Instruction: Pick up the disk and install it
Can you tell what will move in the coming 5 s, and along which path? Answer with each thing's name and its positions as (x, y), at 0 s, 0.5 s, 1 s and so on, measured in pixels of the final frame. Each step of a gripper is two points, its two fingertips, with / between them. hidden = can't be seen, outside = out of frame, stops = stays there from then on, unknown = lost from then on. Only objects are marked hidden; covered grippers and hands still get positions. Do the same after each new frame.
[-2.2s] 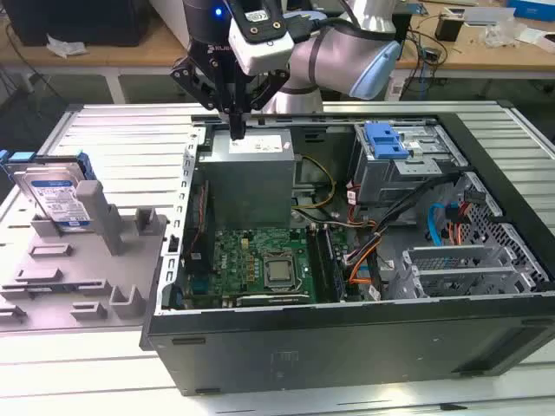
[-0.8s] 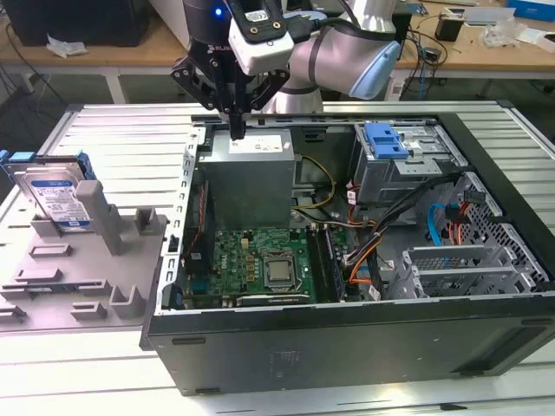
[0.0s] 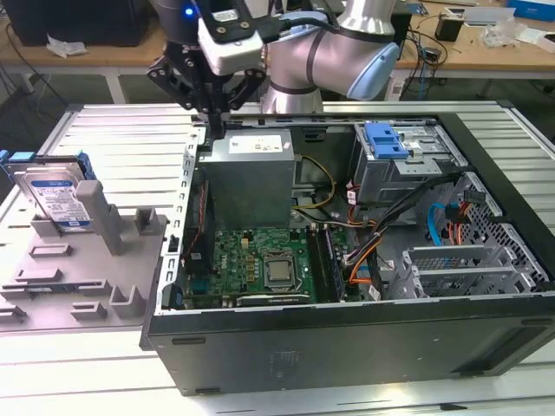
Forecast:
gripper: (217, 137)/(216, 137) (200, 137)/(200, 137) (179, 136)/(179, 136) (160, 135)/(160, 135) (137, 135)/(137, 135) (118, 134)/(118, 134) (104, 133)/(104, 133) (90, 132)/(90, 132) (75, 131)/(75, 131) (60, 130)/(59, 130) (47, 128)/(46, 128)

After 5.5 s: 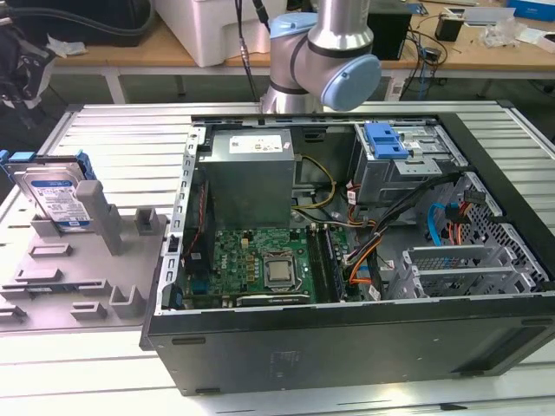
gripper: (35, 126)/(34, 126) (25, 125)/(25, 125) (21, 124)/(20, 124) (21, 123)/(21, 123) (21, 123)/(21, 123) (21, 123)/(21, 123) (21, 123)/(21, 123) (19, 122)/(19, 122) stops

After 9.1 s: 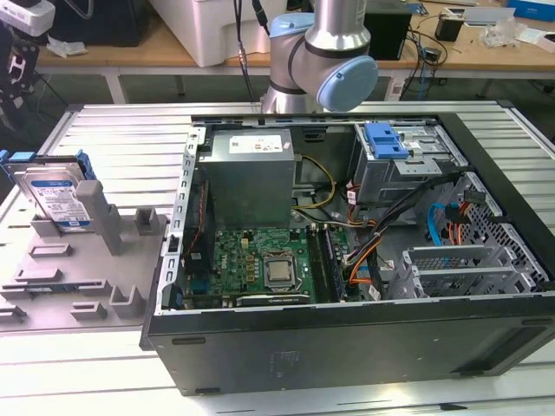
gripper: (13, 130)/(13, 130) (14, 131)/(14, 132) (15, 132)/(14, 133) (19, 130)/(12, 136) (21, 128)/(10, 139) (23, 125)/(8, 142) (19, 125)/(6, 142) (17, 125)/(5, 142) (18, 126)/(4, 143) (14, 127)/outside (12, 128)/outside

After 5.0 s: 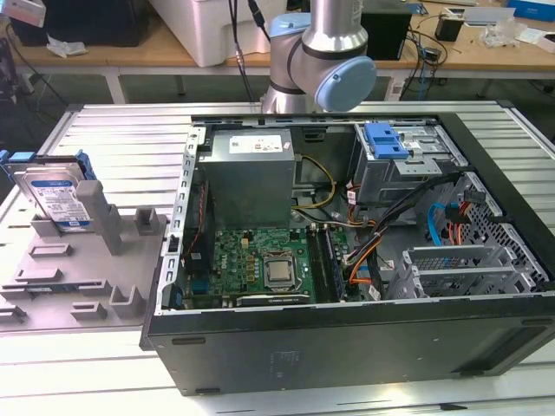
gripper: (12, 128)/outside (13, 129)/outside (15, 131)/(1, 148) (16, 133)/(2, 150) (15, 135)/(1, 152) (15, 136)/(2, 153) (15, 136)/(2, 153) (15, 138)/(1, 155) (19, 140)/(5, 158) (21, 144)/(8, 162) (22, 147)/(9, 165)

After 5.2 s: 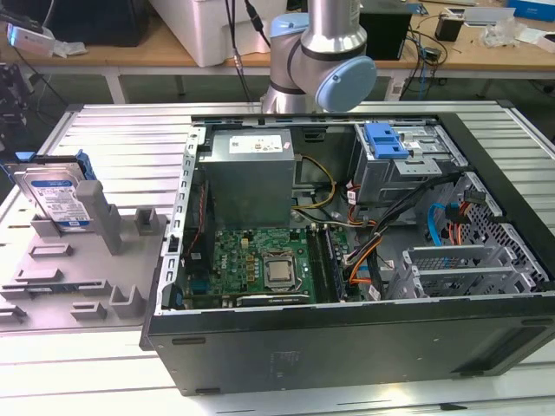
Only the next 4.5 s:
gripper: (22, 148)/(9, 166) (23, 149)/(10, 167) (24, 151)/(11, 168) (24, 152)/(11, 170) (25, 154)/(12, 171) (26, 155)/(13, 172) stops

